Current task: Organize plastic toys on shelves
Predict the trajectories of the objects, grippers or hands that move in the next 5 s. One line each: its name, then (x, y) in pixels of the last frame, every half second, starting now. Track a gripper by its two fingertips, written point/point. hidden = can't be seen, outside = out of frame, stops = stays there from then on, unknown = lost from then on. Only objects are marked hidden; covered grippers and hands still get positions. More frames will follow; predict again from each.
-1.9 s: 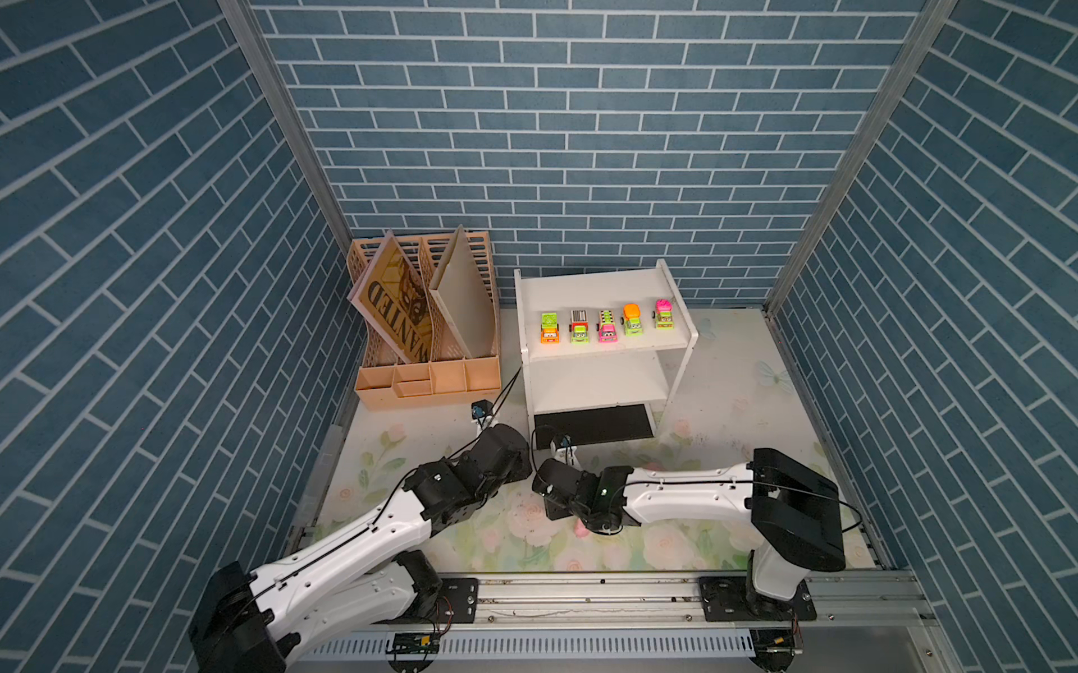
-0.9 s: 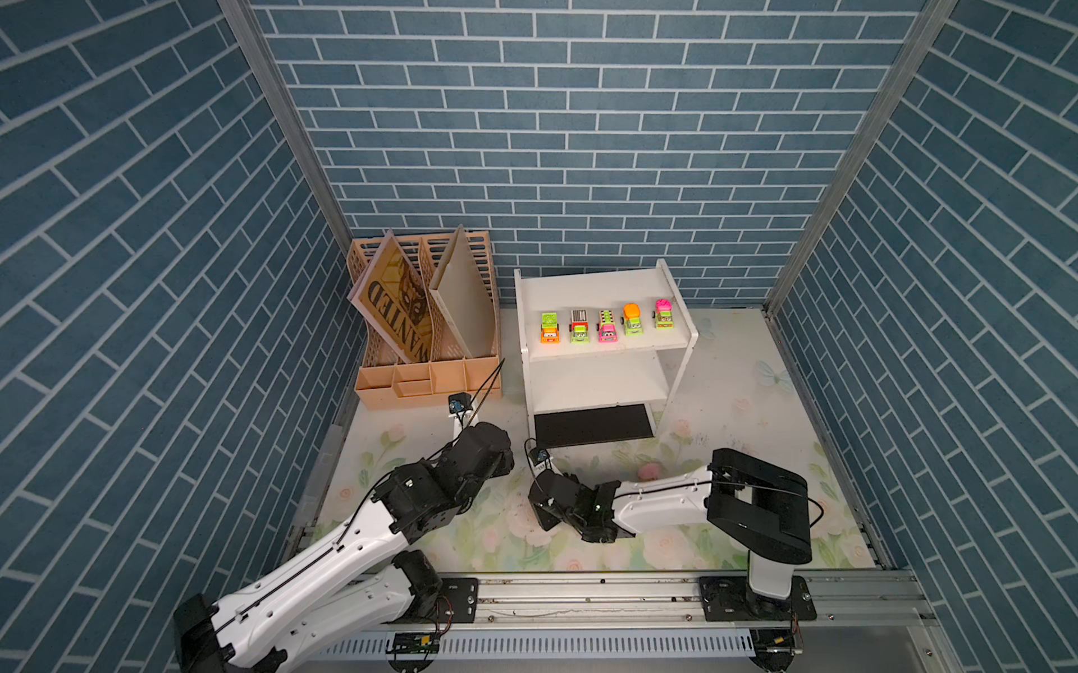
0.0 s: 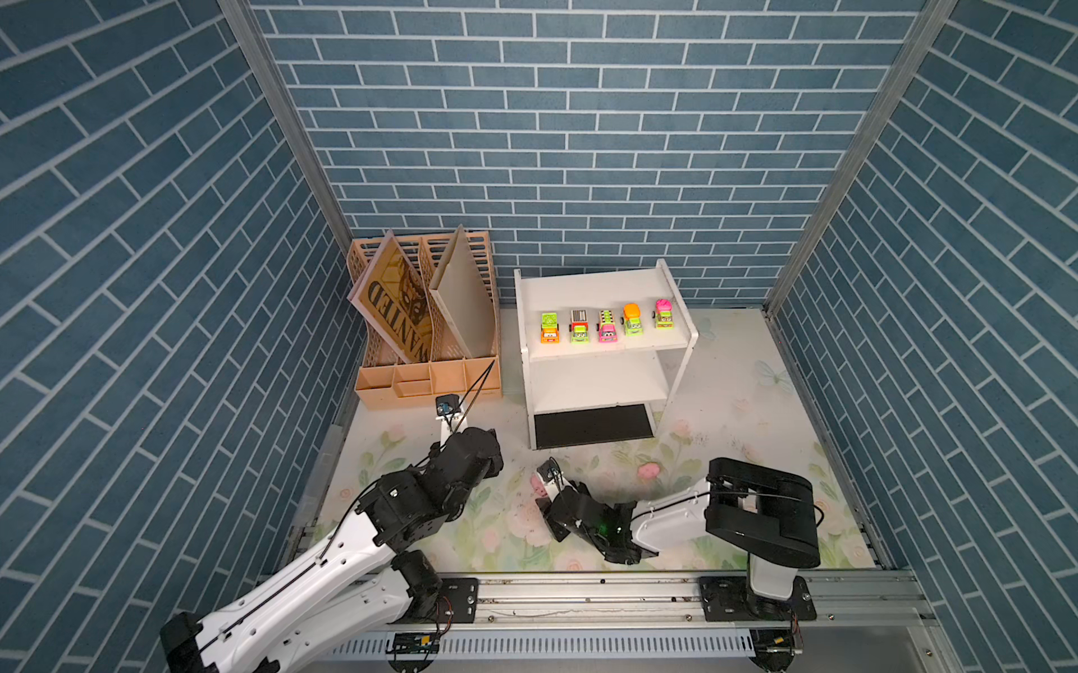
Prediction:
pink toy pig: (539, 485) (536, 483) (547, 444) (546, 412) (545, 391) stops
robot's left gripper: (464, 439)/(495, 433) (463, 439)/(494, 433) (466, 438)/(497, 433) (467, 436)/(499, 432) (469, 436)/(501, 432) (469, 436)/(502, 432) (491, 448)/(522, 446) stops
robot's right gripper: (537, 502)/(551, 489) (536, 492)/(543, 486) (547, 454)/(555, 449) (552, 405)/(561, 402) (536, 405)/(551, 399) (554, 423)/(571, 415) (592, 499)/(607, 489) (602, 533)/(618, 523) (605, 547)/(623, 537) (613, 531)/(633, 525) (616, 502)/(636, 498)

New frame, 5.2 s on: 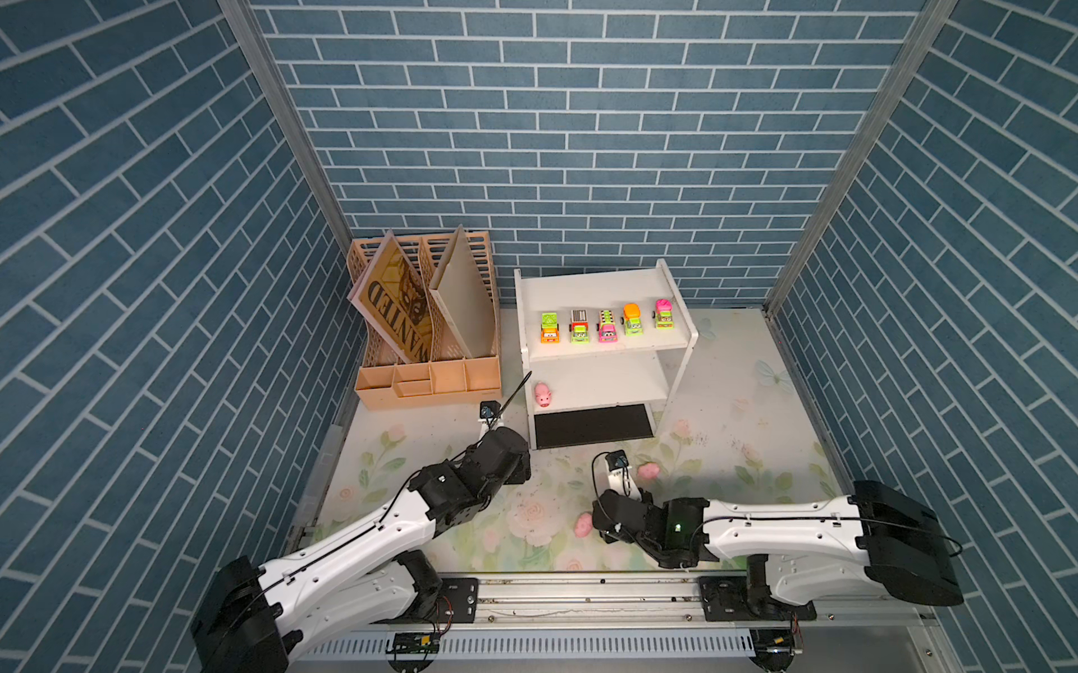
pink toy pig: hidden hidden hidden (620, 511) (613, 514) (610, 515) (610, 515) (596, 511) (585, 472) (567, 402) (566, 393)
robot's left gripper: (496, 449)/(526, 448) (495, 448)/(526, 446) (495, 448)/(526, 447) (496, 448)/(527, 447) (495, 447)/(526, 446) (494, 446)/(525, 445) (494, 446)/(525, 446) (495, 447)/(526, 447) (486, 435)/(518, 435) (474, 422)/(509, 423) (473, 421)/(508, 422)
robot's right gripper: (594, 504)/(617, 497) (598, 514)/(621, 509) (609, 520)/(629, 511) (622, 525)/(640, 512) (614, 526)/(630, 511) (611, 528)/(627, 510) (609, 529)/(623, 513) (596, 525)/(605, 514) (585, 494)/(595, 486) (561, 410)/(573, 405) (564, 399)/(577, 395)

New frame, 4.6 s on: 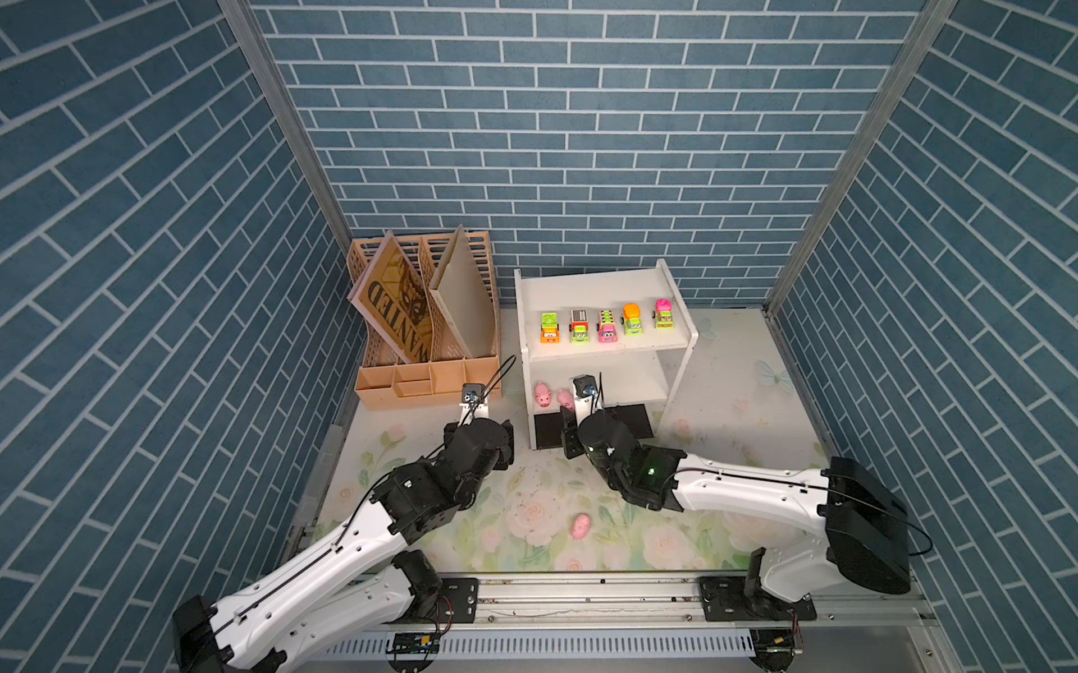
robot's right gripper: (562, 408)/(574, 403) (564, 399)/(579, 395) (554, 408)/(574, 400) (572, 452)/(590, 441) (572, 517)/(589, 508) (614, 543)/(631, 535) (602, 541)/(620, 533) (594, 539)/(613, 530) (619, 549)/(637, 540) (597, 548)/(617, 536) (590, 526)/(610, 517)

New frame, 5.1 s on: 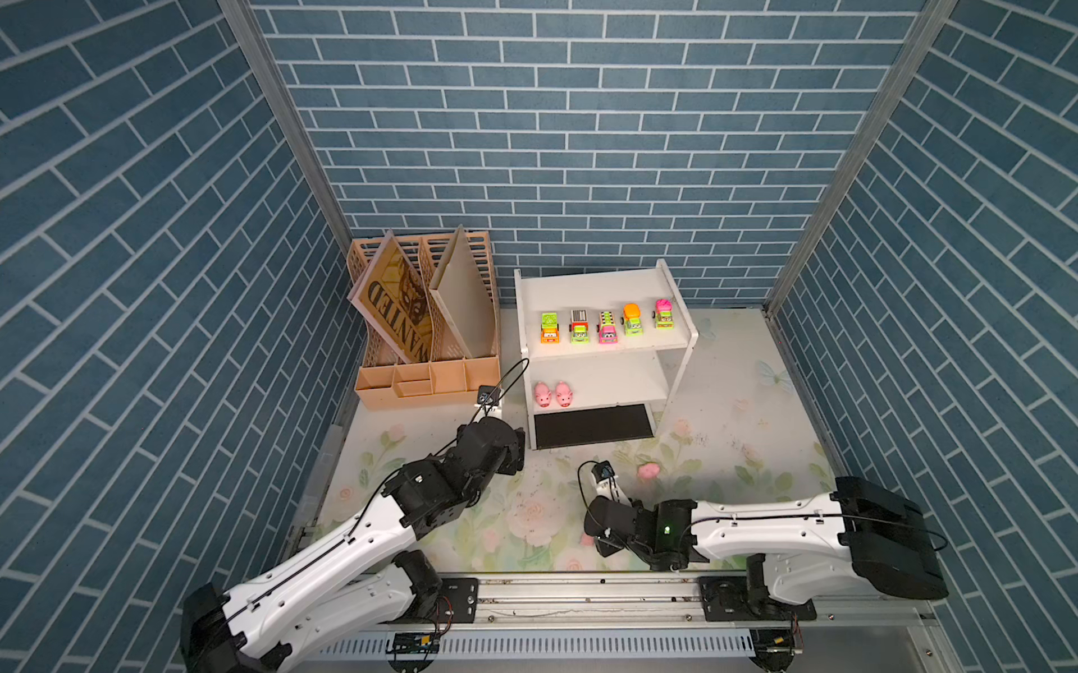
robot's right gripper: (588, 524)/(608, 515) (615, 540)/(634, 531) (603, 553)/(626, 536) (579, 522)/(600, 510) (575, 531)/(596, 518) (590, 535)/(611, 524) (596, 534)/(608, 528) (598, 505)/(609, 501) (583, 415)/(596, 413) (583, 404)/(597, 401) (579, 395)/(593, 392)

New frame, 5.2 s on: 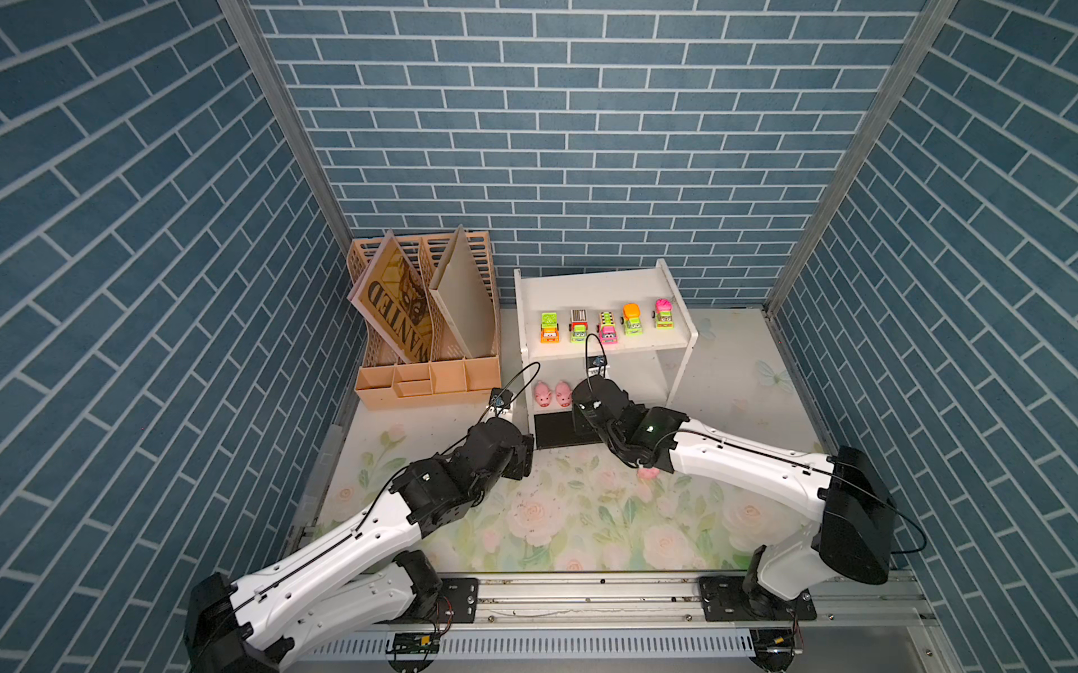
pink toy pig: (649, 471) hidden (649, 471) (649, 471) hidden hidden hidden (648, 474) (636, 478) (613, 486) hidden
robot's left gripper: (499, 431)/(533, 438) (500, 431)/(533, 438) (500, 432)/(534, 439) (502, 433)/(535, 440) (504, 433)/(537, 441) (505, 434)/(538, 442) (507, 435)/(539, 444) (533, 458)/(563, 467) (558, 473)/(589, 484) (558, 474)/(587, 484) (573, 483)/(599, 492)
robot's right gripper: (576, 394)/(594, 391) (589, 419)/(609, 414) (640, 446)/(660, 446) (652, 467)/(671, 468) (653, 504)/(670, 504) (648, 462)/(665, 464) (654, 507)/(668, 506) (662, 462)/(677, 464) (628, 474)/(638, 474) (608, 486)/(622, 484) (617, 520)/(628, 516)

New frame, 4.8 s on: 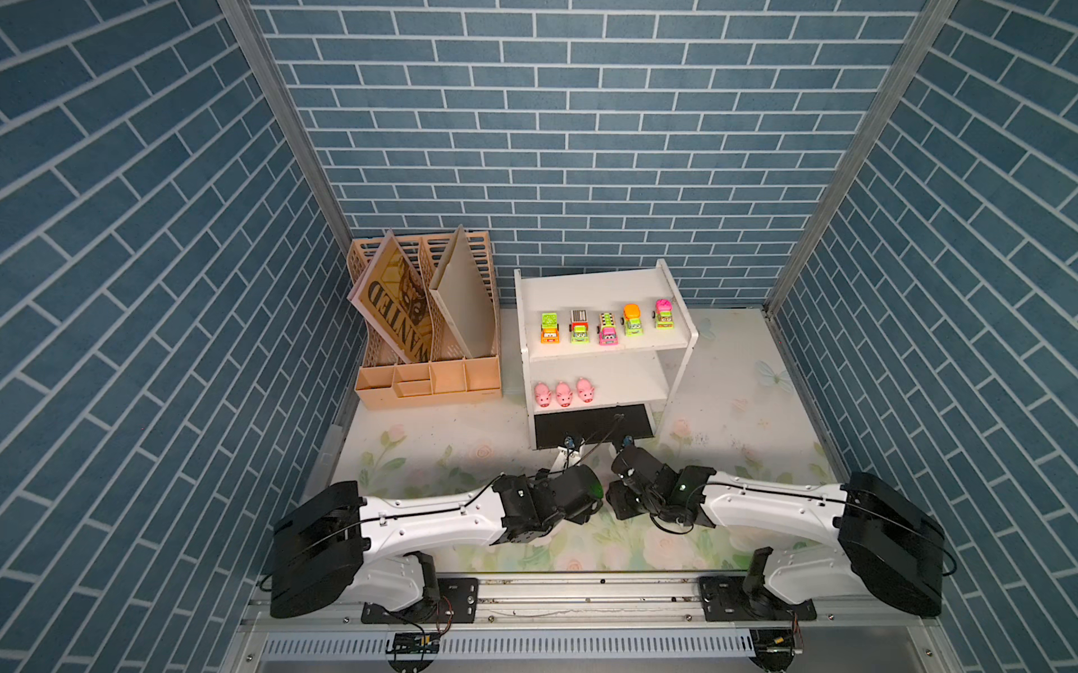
robot's left gripper: (563, 480)/(591, 489) (586, 500)/(609, 509) (583, 499)/(606, 507) (571, 492)/(594, 498) (563, 491)/(590, 497) (547, 485)/(581, 493) (557, 484)/(585, 508) (556, 485)/(579, 518) (587, 488)/(598, 515) (588, 498)/(598, 523) (580, 505)/(589, 523)
robot's right gripper: (607, 498)/(619, 494) (628, 515)/(641, 512) (618, 490)/(630, 488) (597, 510)/(610, 506) (610, 508)/(623, 504) (584, 508)/(596, 503) (623, 498)/(636, 495) (632, 501)/(645, 498) stops

